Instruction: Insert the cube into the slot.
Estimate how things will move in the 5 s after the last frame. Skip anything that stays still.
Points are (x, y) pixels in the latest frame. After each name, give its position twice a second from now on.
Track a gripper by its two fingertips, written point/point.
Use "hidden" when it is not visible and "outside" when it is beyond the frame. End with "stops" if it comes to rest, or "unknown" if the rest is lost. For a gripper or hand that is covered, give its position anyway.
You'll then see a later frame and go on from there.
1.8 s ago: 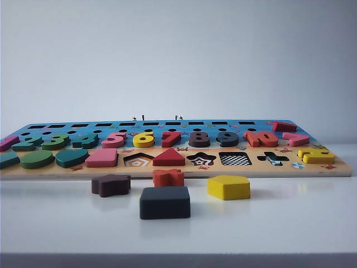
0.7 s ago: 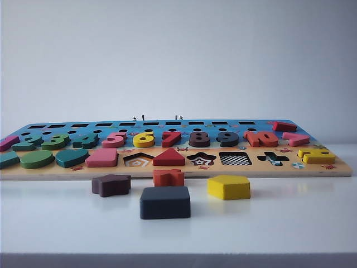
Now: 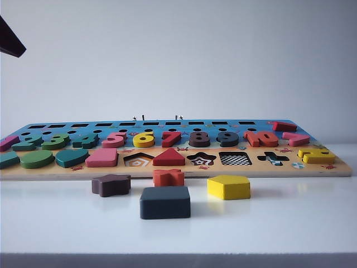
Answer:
dark blue square block: (165, 203) (165, 203) (165, 203) (165, 203) (165, 203) (165, 203) (165, 203) (165, 203) (164, 204) (164, 189) (178, 100)
robot's left gripper: (23, 58)/(23, 58) (41, 38)/(41, 38) (73, 32)/(73, 32) (80, 24)/(80, 24) (84, 21)/(84, 21) stops
robot's right gripper: outside outside/(243, 30) (218, 88)/(221, 89) (190, 143)/(187, 128) (159, 168)/(166, 152) (161, 217)/(168, 190) (149, 210)/(158, 188) (148, 209)/(157, 189) (149, 216)/(157, 196) (150, 212)/(156, 198) (152, 85)/(170, 87)

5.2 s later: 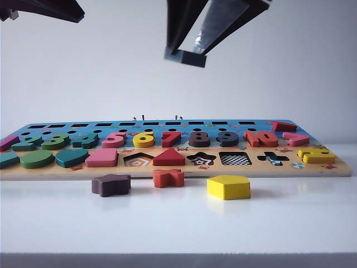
dark blue square block: (185, 58) (236, 76) (234, 117) (232, 139) (240, 155) (235, 154) stops
robot's left gripper: (86, 20)/(86, 20) (87, 20)/(87, 20) (87, 20)/(87, 20) (86, 22)/(86, 22) (81, 31)/(81, 31) (80, 33)/(80, 33) stops
robot's right gripper: (172, 53)/(194, 59) (221, 73)/(246, 77) (217, 115)/(243, 118) (217, 139)/(242, 141) (225, 155)/(252, 156) (218, 152)/(244, 154) (220, 151)/(246, 153) (221, 153)/(247, 154) (221, 152)/(247, 154) (218, 152)/(251, 153) (215, 132)/(247, 135)

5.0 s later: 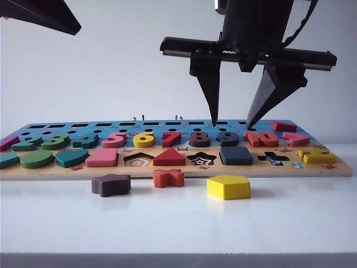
robot's left gripper: (83, 34)/(83, 34) (90, 27)/(90, 27) (91, 26)/(91, 26) (86, 26)/(86, 26) (86, 26)/(86, 26) (61, 4)/(61, 4) outside outside outside outside outside
robot's right gripper: (214, 127)/(246, 130) (228, 71)/(252, 75) (267, 41)/(285, 48) outside outside outside outside outside outside outside outside

